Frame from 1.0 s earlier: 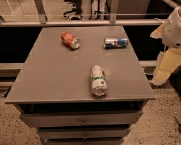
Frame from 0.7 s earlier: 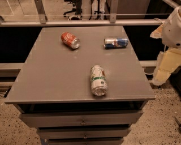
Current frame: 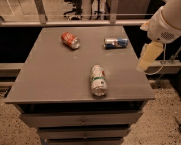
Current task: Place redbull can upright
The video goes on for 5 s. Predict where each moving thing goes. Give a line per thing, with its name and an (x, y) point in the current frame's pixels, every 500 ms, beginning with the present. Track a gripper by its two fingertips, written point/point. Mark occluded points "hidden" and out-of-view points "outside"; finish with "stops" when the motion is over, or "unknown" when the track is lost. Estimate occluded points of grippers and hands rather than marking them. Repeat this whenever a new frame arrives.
blue and silver Red Bull can: (116, 43) (116, 43) (116, 43) (116, 43) (116, 43) (116, 43) (116, 43) (115, 38) (110, 34) (105, 33) (101, 37)
robot gripper with yellow fingers: (139, 70)/(141, 28) (124, 57)/(129, 23) (116, 51)/(121, 23) (112, 51)/(116, 26) (109, 51)/(111, 29) (108, 49)/(109, 33) (107, 46)/(107, 37) (105, 40)/(105, 31) (102, 34)/(103, 24) (98, 31)/(101, 20) (97, 33)/(101, 24)

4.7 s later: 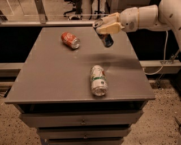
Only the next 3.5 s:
blue and silver Red Bull can: (103, 33) (101, 38) (99, 42) (99, 45) (100, 46) stops
robot gripper with yellow fingers: (97, 30)/(100, 20) (97, 35)/(101, 26) (97, 38)/(102, 30) (97, 40)/(103, 32) (99, 43)/(103, 34) (102, 49)/(106, 35) (116, 56)/(118, 34) (127, 59)/(128, 34)

